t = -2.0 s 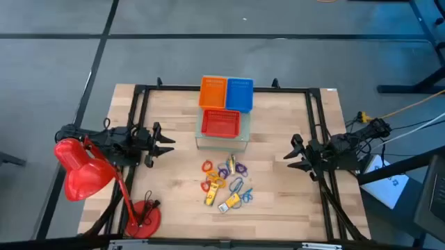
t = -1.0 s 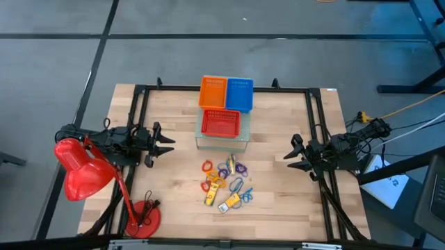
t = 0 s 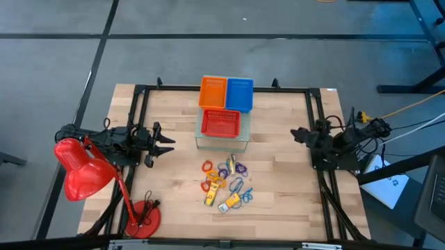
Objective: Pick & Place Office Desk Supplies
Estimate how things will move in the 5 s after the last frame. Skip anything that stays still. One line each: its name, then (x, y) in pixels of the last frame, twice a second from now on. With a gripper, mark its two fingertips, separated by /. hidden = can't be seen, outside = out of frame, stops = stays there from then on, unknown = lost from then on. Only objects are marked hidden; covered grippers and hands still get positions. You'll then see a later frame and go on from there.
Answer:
robot's left gripper: (176, 144)/(175, 150) (173, 138)/(172, 144) (148, 107)/(144, 110) (154, 119)/(149, 123) (175, 112)/(175, 123) (177, 118)/(178, 131) (174, 121)/(174, 135) (174, 122)/(174, 136) (173, 123)/(174, 136) (169, 146)/(169, 158) (177, 152)/(180, 163)
robot's right gripper: (295, 132)/(291, 131) (317, 132)/(310, 126) (275, 150)/(271, 144) (254, 207)/(255, 202) (250, 205)/(256, 202) (251, 193)/(258, 193) (245, 191)/(252, 193) (247, 190)/(252, 191) (244, 181)/(244, 181) (237, 159)/(237, 159) (243, 100)/(243, 100)

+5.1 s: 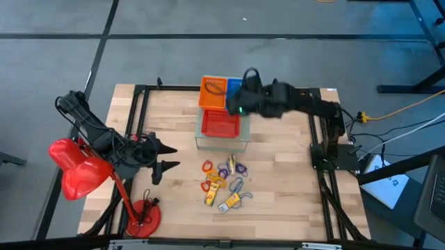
robot's left gripper: (177, 151)/(180, 162) (180, 140)/(184, 150) (181, 137)/(185, 147) (182, 137)/(186, 147) (182, 133)/(187, 144) (186, 130)/(190, 141) (188, 133)/(191, 145) (191, 133)/(193, 145) (194, 132)/(195, 143) stops
robot's right gripper: (245, 93)/(245, 93) (243, 82)/(243, 82) (240, 87)/(241, 87) (234, 89)/(242, 84) (259, 141)/(265, 134) (249, 192)/(254, 186) (246, 197)/(251, 186) (245, 199)/(250, 187) (245, 197)/(250, 187) (249, 194)/(250, 193) (258, 181)/(258, 181)

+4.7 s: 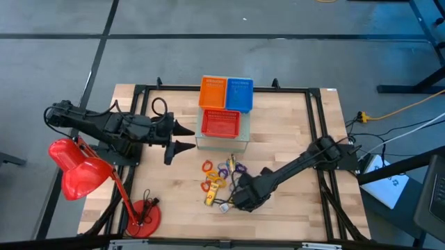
thin blue rubber band: hidden hidden (245, 121) (240, 107) (239, 103) stops
robot's left gripper: (195, 134)/(195, 145) (194, 132)/(195, 144) (186, 127)/(189, 138) (185, 119)/(189, 129) (185, 117)/(189, 128) (185, 119)/(190, 130) (186, 121)/(189, 132) (188, 129)/(189, 141) (188, 132)/(189, 144) stops
robot's right gripper: (257, 189)/(257, 189) (254, 159)/(254, 159) (249, 105)/(249, 105) (242, 92)/(242, 92) (241, 91)/(244, 90) (239, 91)/(245, 88) (246, 144)/(253, 141) (237, 168)/(246, 169) (236, 184)/(245, 185) (237, 183)/(245, 184) (235, 182)/(239, 182)

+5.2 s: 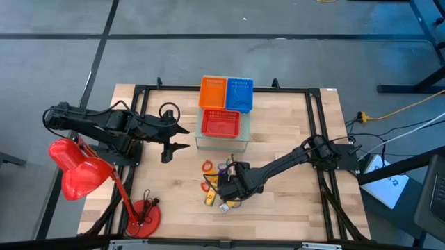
robot's left gripper: (189, 133)/(189, 145) (189, 133)/(189, 145) (189, 134)/(189, 146) (189, 134)/(189, 146) (189, 134)/(189, 146) (188, 133)/(189, 145) (182, 128)/(184, 140) (182, 126)/(183, 138) (182, 127)/(184, 138) (182, 128)/(184, 140) (182, 132)/(183, 144)
robot's right gripper: (234, 183)/(239, 183) (235, 186)/(240, 186) (235, 186)/(240, 186) (236, 186)/(239, 186) (237, 184)/(237, 184) (236, 175)/(237, 175) (236, 119)/(236, 119) (248, 87)/(248, 87) (246, 84)/(246, 84) (242, 85)/(251, 81) (240, 100)/(250, 96)

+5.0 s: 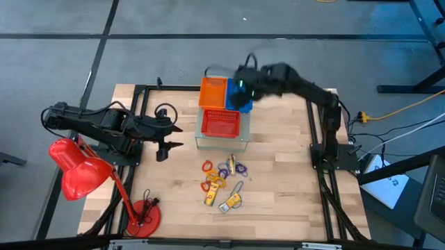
grey-blue rubber band: (242, 170) hidden hidden hidden hidden hidden hidden hidden hidden hidden (235, 102)
purple hair tie: (241, 168) hidden hidden hidden hidden hidden hidden hidden hidden (245, 179) (245, 179)
robot's left gripper: (182, 132)/(183, 144) (179, 133)/(179, 145) (179, 136)/(178, 148) (179, 137)/(178, 149) (180, 137)/(179, 149) (179, 138)/(179, 149) (181, 137)/(181, 148) (182, 137)/(181, 149) (181, 138)/(180, 149) (174, 136)/(174, 147) (174, 132)/(175, 144)
robot's right gripper: (240, 100)/(250, 96) (241, 157)/(250, 155) (245, 180)/(253, 178) (244, 178)/(251, 173) (239, 178)/(245, 173) (239, 179)/(245, 174) (241, 176)/(242, 175) (239, 180)/(239, 180) (223, 135)/(223, 135) (235, 94)/(235, 94) (241, 91)/(241, 91)

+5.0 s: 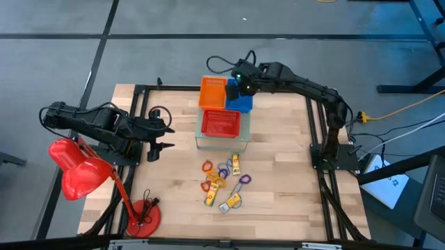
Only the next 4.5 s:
robot's left gripper: (174, 132)/(175, 144) (174, 132)/(174, 144) (172, 132)/(172, 144) (171, 133)/(170, 144) (171, 137)/(169, 149) (170, 141)/(168, 153) stops
robot's right gripper: (241, 91)/(241, 91) (234, 89)/(239, 87) (231, 113)/(236, 110) (230, 166)/(237, 163) (227, 190)/(236, 187) (229, 195)/(238, 196) (229, 186)/(234, 187) (229, 188)/(234, 188) (231, 190)/(235, 191) (232, 193)/(235, 193)

